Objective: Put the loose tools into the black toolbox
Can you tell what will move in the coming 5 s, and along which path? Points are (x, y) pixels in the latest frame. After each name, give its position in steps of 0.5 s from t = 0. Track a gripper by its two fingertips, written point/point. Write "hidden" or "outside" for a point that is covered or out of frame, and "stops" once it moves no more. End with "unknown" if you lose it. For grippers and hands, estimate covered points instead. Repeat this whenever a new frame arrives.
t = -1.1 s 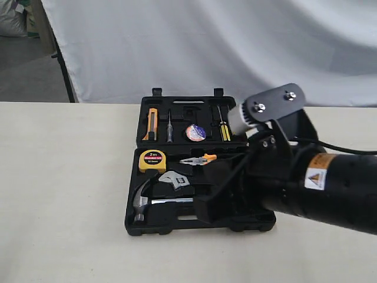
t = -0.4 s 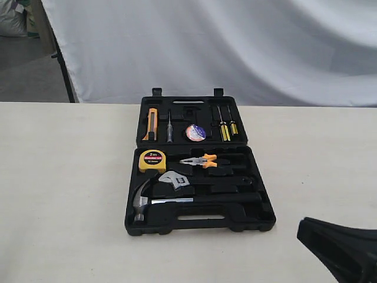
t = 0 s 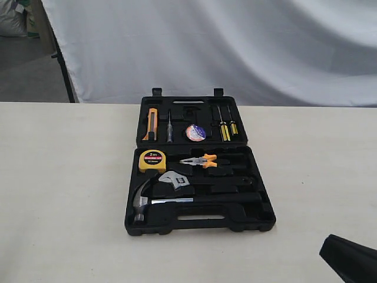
robot's right gripper: (309, 239)/(309, 239) (312, 235)/(312, 235) (310, 242)/(310, 242) (304, 268)/(304, 268) (312, 256)/(312, 256) outside outside outside outside outside outside

